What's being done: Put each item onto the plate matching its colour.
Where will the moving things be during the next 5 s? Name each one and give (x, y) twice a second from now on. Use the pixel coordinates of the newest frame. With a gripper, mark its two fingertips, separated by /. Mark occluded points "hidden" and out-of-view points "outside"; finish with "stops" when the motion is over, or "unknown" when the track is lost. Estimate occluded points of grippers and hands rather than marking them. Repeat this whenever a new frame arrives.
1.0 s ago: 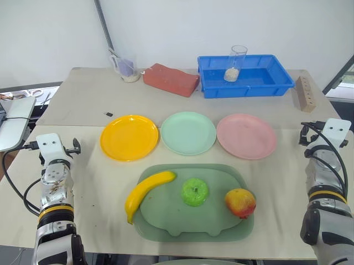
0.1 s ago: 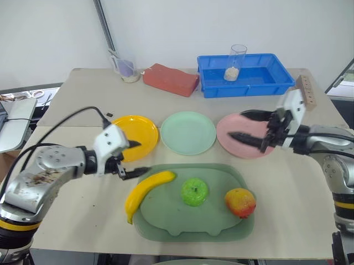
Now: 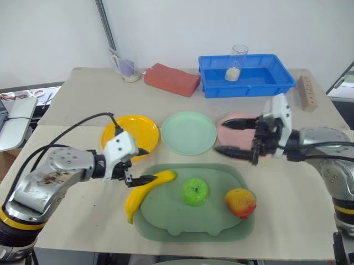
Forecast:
yellow banana: (145, 191) (145, 191) (144, 186) (125, 140) (127, 134) stops
green apple: (196, 192) (196, 192) (196, 192) (196, 192) (196, 192) (196, 192) (196, 192) (192, 176) (185, 148) (188, 133) (190, 131)
left gripper: (158, 177)/(149, 152) (163, 192)/(154, 172) (160, 182)/(155, 172) (136, 135)/(128, 129) (137, 122)/(122, 109) (166, 164)/(164, 139) (185, 199)/(193, 171) (186, 187)/(192, 162) (182, 158)/(180, 139) (189, 142)/(181, 123) (183, 152)/(182, 126)
right gripper: (213, 148)/(221, 124) (188, 186)/(190, 151) (189, 185)/(194, 150) (178, 147)/(190, 119) (188, 140)/(202, 115) (207, 163)/(218, 136) (221, 199)/(225, 166) (221, 191)/(228, 159) (217, 162)/(230, 134) (211, 144)/(228, 122) (236, 187)/(242, 160)

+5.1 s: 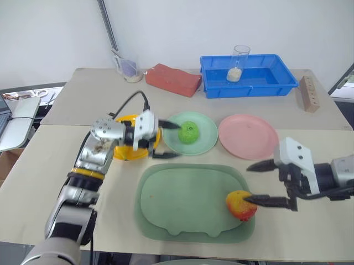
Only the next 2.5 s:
red-yellow pomegranate: (242, 205) (242, 204) (242, 194) (249, 139) (245, 134) (242, 129)
left gripper: (180, 155)/(181, 127) (181, 202)/(193, 169) (184, 194)/(193, 162) (196, 149)/(191, 123) (170, 120)/(157, 102) (149, 96)/(129, 85)
right gripper: (243, 199)/(246, 169) (247, 218)/(247, 189) (242, 205)/(245, 181) (243, 144)/(258, 130) (257, 125)/(276, 115) (267, 109)/(291, 103)

